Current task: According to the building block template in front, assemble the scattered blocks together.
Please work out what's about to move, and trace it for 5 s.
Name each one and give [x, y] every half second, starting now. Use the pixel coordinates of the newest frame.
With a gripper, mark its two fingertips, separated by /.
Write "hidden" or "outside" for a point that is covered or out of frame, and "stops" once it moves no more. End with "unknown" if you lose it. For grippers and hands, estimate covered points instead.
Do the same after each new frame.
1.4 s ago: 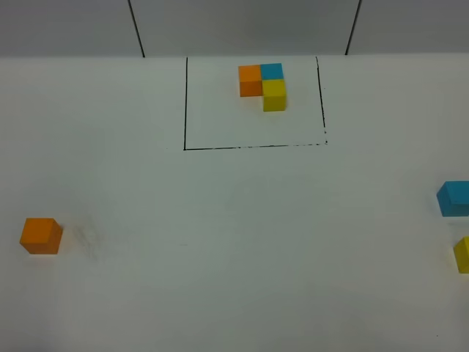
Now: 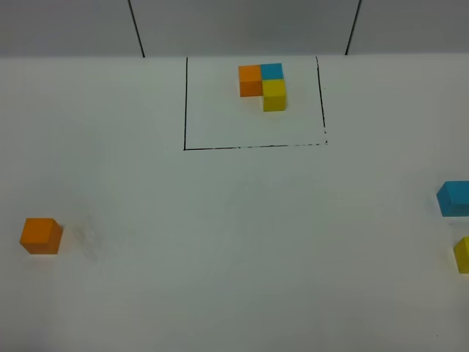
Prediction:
orange block: [41, 236] [41, 236] [41, 236] [41, 236] [41, 236] [41, 236] [100, 207] [162, 177] [217, 153] [234, 159] [251, 166]
left gripper: outside outside outside [46, 241]/[0, 236] [64, 243]/[0, 240] [68, 251]/[13, 250] [118, 227]/[83, 215] [170, 201]/[154, 178] [216, 180]/[216, 148] [231, 185]/[232, 153] [246, 190]/[248, 158]

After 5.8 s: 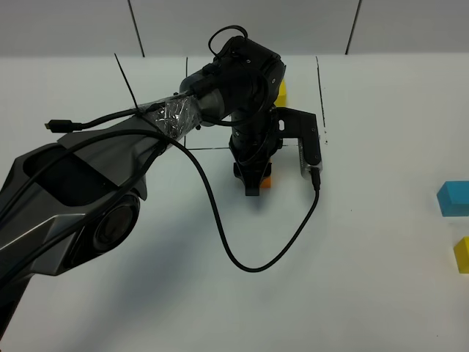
left gripper: [252, 194]/[254, 161] [255, 187]/[257, 151] [247, 118]/[239, 94] [126, 110]/[111, 91] outside outside outside outside outside outside outside

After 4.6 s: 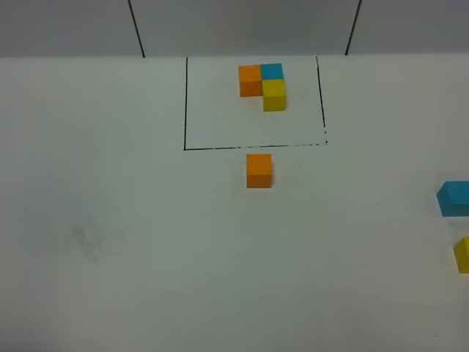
blue block: [456, 199] [456, 199] [456, 199] [456, 199] [456, 199] [454, 197] [452, 194] [449, 192] [395, 180] [325, 169] [296, 170]
right gripper: outside outside outside outside [437, 202]/[468, 199] [438, 201]/[468, 196] [439, 199]/[467, 191] [440, 198]/[465, 186] [395, 190]/[405, 170] [331, 181]/[328, 156] [300, 181]/[298, 157]

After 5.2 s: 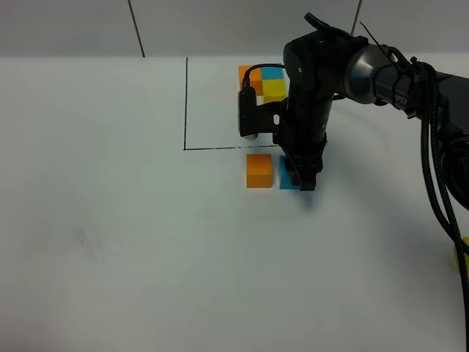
blue block: [292, 172] [289, 170] [288, 170] [287, 170] [286, 171] stops
right gripper: [296, 184]/[295, 159] [293, 183]/[292, 158] [292, 183]/[291, 158] [291, 183]/[290, 158] [289, 184]/[289, 158] [289, 185]/[288, 159] [289, 185]/[288, 159] [290, 177]/[290, 151] [312, 177]/[316, 153] [363, 209]/[374, 193] [415, 240]/[432, 233]

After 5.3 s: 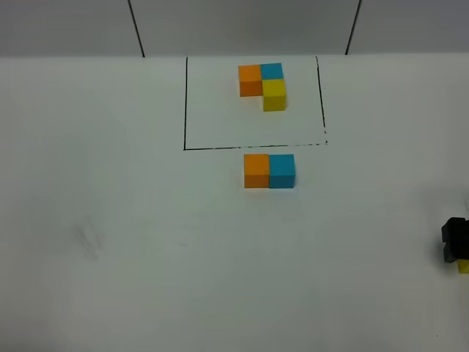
yellow block: [468, 255] [466, 255] [438, 261] [373, 254] [312, 195] [289, 198] [287, 203] [285, 199] [284, 196] stops
right gripper: [449, 260]/[468, 259] [450, 266]/[468, 262] [422, 277]/[447, 272] [354, 271]/[389, 269] [295, 212]/[324, 211] [273, 215]/[304, 215] [270, 219]/[302, 219] [269, 216]/[301, 216] [268, 212]/[300, 212] [267, 209]/[299, 209] [268, 210]/[301, 208]

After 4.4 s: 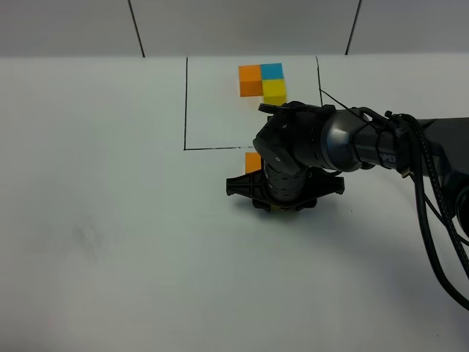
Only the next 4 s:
right gripper: [267, 209]/[299, 209] [268, 209]/[300, 208] [264, 207]/[310, 204] [295, 192]/[368, 185] [372, 172]/[455, 161] outside outside outside outside

